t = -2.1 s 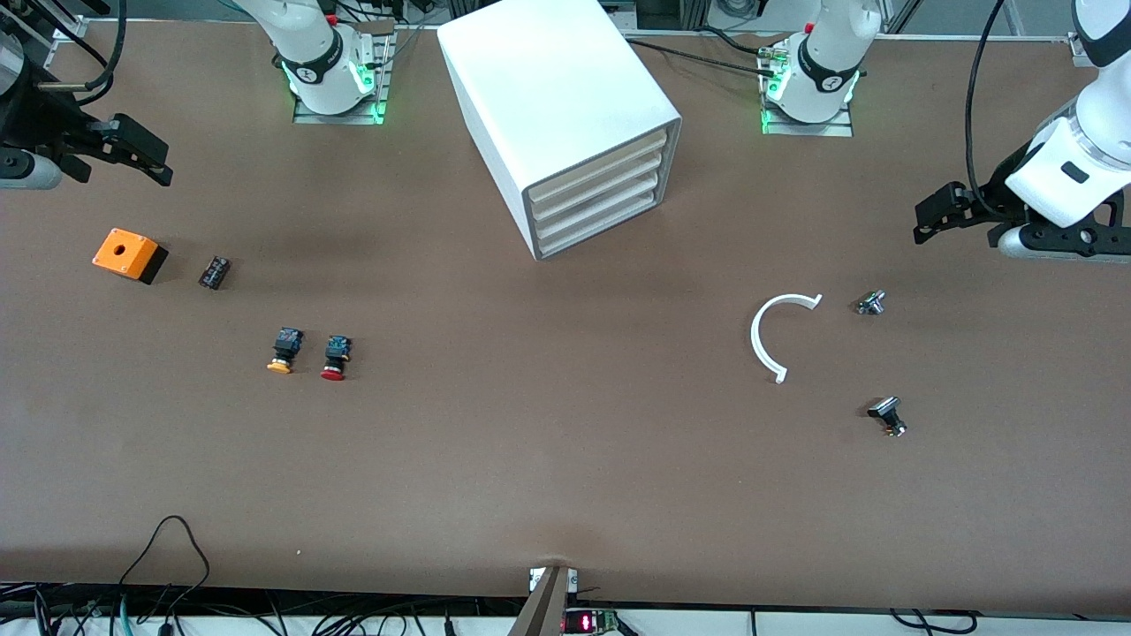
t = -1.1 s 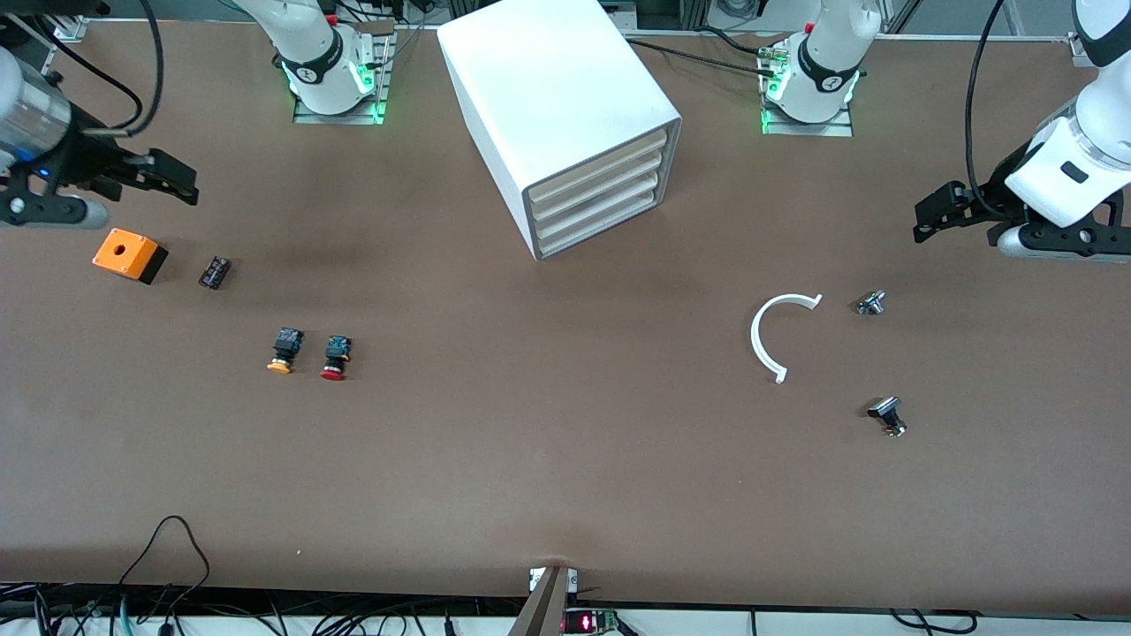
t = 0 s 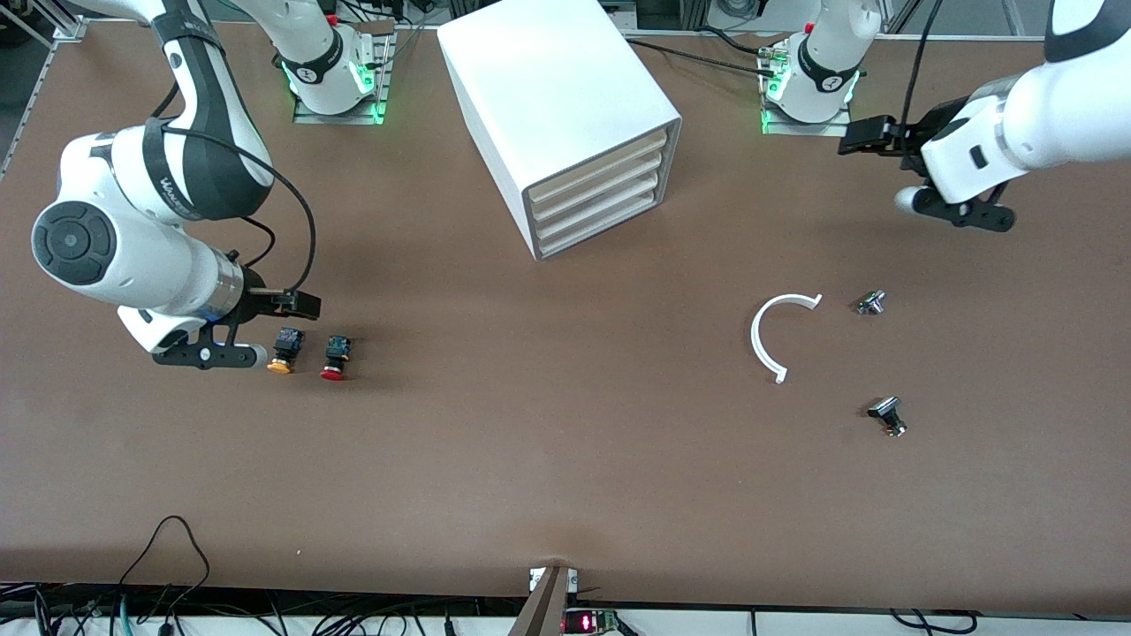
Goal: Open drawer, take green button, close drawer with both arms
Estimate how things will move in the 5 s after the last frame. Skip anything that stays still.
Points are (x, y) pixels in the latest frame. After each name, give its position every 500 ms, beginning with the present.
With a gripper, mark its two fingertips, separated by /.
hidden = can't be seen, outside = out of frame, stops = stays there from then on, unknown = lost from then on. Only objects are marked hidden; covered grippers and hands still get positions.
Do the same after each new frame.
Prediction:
white drawer: (585, 196) (585, 196) (585, 196) (585, 196) (585, 196) (585, 196) (585, 196) (591, 203) (600, 215) (610, 232) (612, 234)
robot's left gripper: (840, 147)/(896, 161) (758, 170)/(794, 196) (704, 195)/(719, 226) (668, 214)/(669, 235) (636, 203)/(638, 218) (631, 196)/(633, 209) (626, 190)/(628, 200) (624, 192)/(625, 196) (645, 227)/(646, 232) (658, 251)/(659, 256) (678, 257)/(686, 280)
robot's right gripper: (256, 313)/(313, 316) (313, 330)/(367, 339) (365, 327)/(415, 345) (408, 322)/(454, 348) (459, 317)/(500, 349) (492, 316)/(531, 351) (495, 315)/(533, 350) (495, 315)/(533, 351) (495, 315)/(533, 350) (513, 317)/(550, 353) (554, 302)/(588, 339)

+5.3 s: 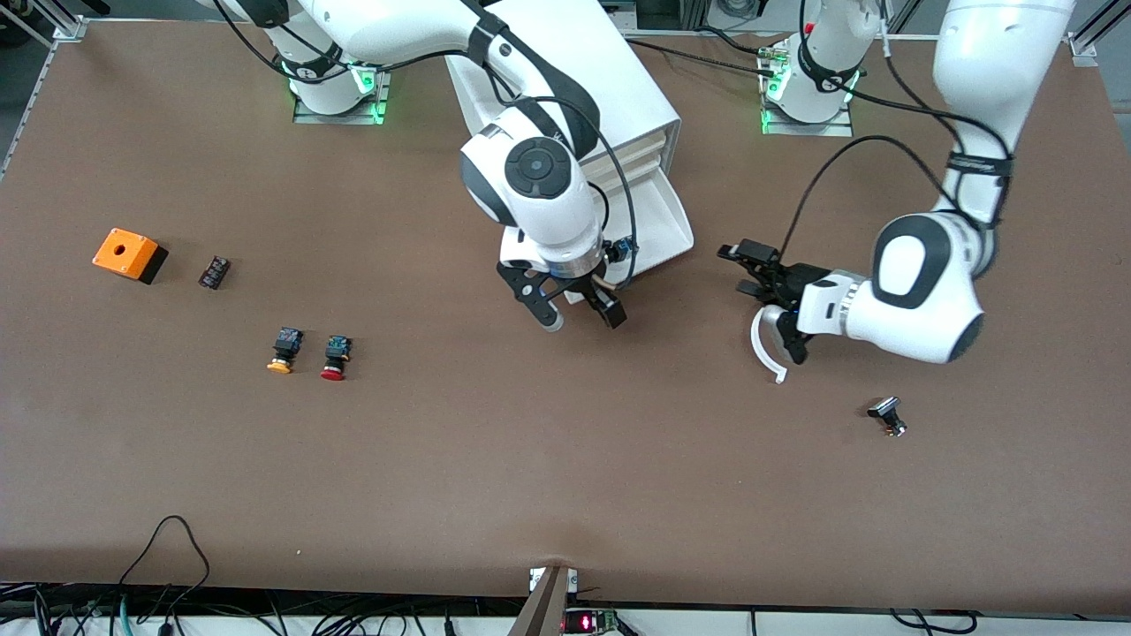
white drawer: (613, 235) (613, 235) (613, 235) (613, 235) (613, 235) (613, 235) (613, 235) (613, 235) (613, 235) (608, 228) (594, 209)
green push button: (615, 249) hidden hidden hidden hidden (564, 300) (450, 360) (384, 380) (380, 367) stops
robot's left gripper: (720, 252)/(737, 283) (768, 245)/(803, 275) (805, 229)/(860, 255) (831, 246)/(895, 271) (798, 277)/(862, 279) (775, 303)/(833, 300) (730, 297)/(782, 287) (663, 300)/(709, 285) (638, 302)/(680, 289) (617, 281)/(659, 267) (606, 250)/(648, 235)
robot's right gripper: (577, 284)/(611, 321) (604, 249)/(639, 283) (610, 236)/(644, 267) (614, 243)/(627, 254) (617, 251)/(631, 262) (559, 290)/(576, 298) (445, 341)/(464, 344) (376, 368)/(394, 368) (374, 355)/(391, 354) (366, 352)/(385, 352) (311, 376)/(360, 373)

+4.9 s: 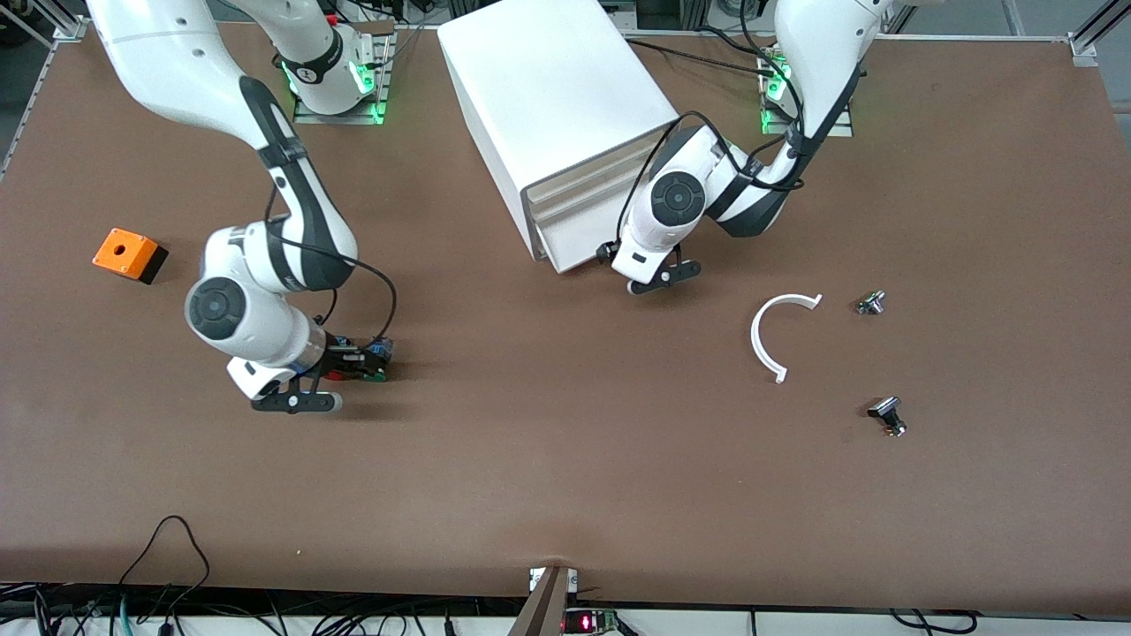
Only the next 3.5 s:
robot's left gripper: (610, 257)/(652, 243) (592, 236)/(633, 219) (583, 224)/(623, 207) (586, 229)/(627, 212) (645, 255)/(693, 239) (722, 274)/(779, 268) (861, 254)/(931, 260) (931, 225)/(1004, 229)
robot's right gripper: (328, 372)/(369, 372) (248, 362)/(305, 357) (181, 305)/(244, 302) (102, 245)/(171, 246) (87, 194)/(156, 200) (90, 184)/(160, 193) stops

